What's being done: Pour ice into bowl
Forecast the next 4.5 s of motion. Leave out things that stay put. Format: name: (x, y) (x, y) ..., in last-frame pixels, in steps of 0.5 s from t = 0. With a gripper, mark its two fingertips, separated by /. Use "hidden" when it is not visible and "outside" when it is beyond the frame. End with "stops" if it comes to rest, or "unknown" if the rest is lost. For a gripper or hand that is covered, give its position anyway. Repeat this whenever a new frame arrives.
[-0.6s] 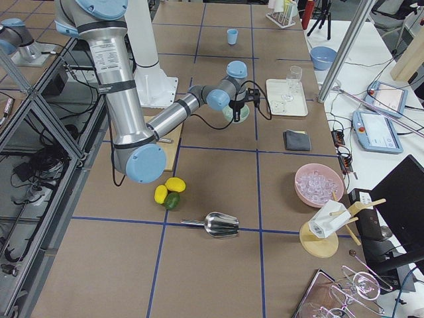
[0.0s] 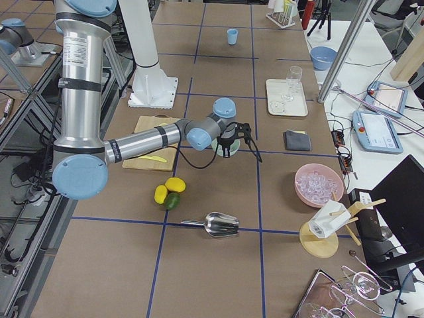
light green bowl: (226, 146) (223, 154) (221, 162) (219, 167) stops
robot's right gripper: (227, 154)/(227, 155) (222, 176)/(222, 177) (223, 177)/(223, 181) (230, 178)/(232, 195) (229, 206)/(234, 228) (222, 214)/(223, 238) (224, 207)/(224, 232) (227, 204)/(229, 228) stops

